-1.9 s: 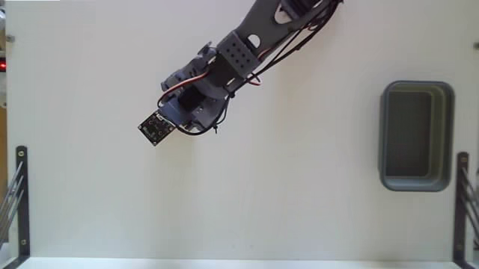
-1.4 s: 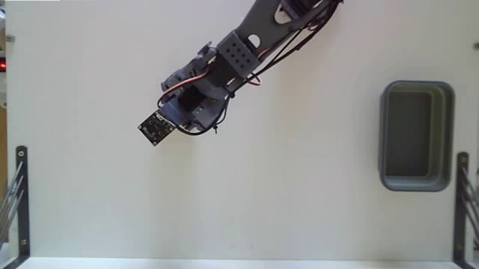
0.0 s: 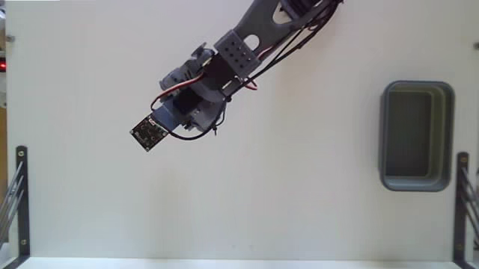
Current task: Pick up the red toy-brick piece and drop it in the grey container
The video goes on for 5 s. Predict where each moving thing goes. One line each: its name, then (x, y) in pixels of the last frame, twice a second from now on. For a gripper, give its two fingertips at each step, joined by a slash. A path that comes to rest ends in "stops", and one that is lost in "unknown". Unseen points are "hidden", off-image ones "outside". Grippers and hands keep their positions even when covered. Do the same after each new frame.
red toy-brick piece: hidden hidden hidden hidden hidden (266, 172) (334, 188) (391, 174) (426, 163) (432, 159) (413, 142)
gripper: (175, 125)/(191, 113) (170, 127)/(187, 115) (167, 128)/(185, 116) (172, 133)/(189, 120) (211, 164)/(224, 147) (278, 191)/(283, 171) (355, 195)/(352, 173) (419, 175)/(408, 154) (451, 156)/(436, 137) (453, 154)/(437, 134) (456, 151)/(410, 94)

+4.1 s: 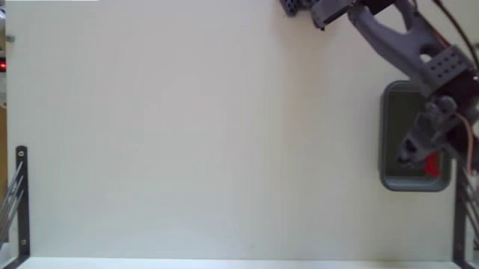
red toy-brick piece: (430, 161) (432, 159) (408, 138) (402, 139) (402, 139) (402, 139) (402, 139) (402, 139) (402, 139) hidden (402, 139)
gripper: (453, 154)/(438, 136) (454, 153)/(425, 118) (456, 151)/(410, 94) (456, 151)/(410, 94) (456, 151)/(410, 94) (456, 151)/(410, 94) (456, 151)/(410, 94) (456, 151)/(410, 94) (445, 150)/(402, 92) (420, 150)/(384, 89) (385, 145)/(361, 81)

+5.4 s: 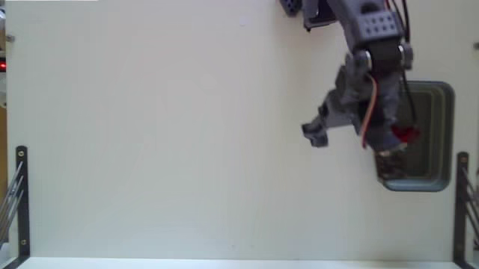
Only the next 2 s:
gripper: (360, 135)/(346, 71) (337, 122)/(332, 60) (328, 116)/(328, 56) stops

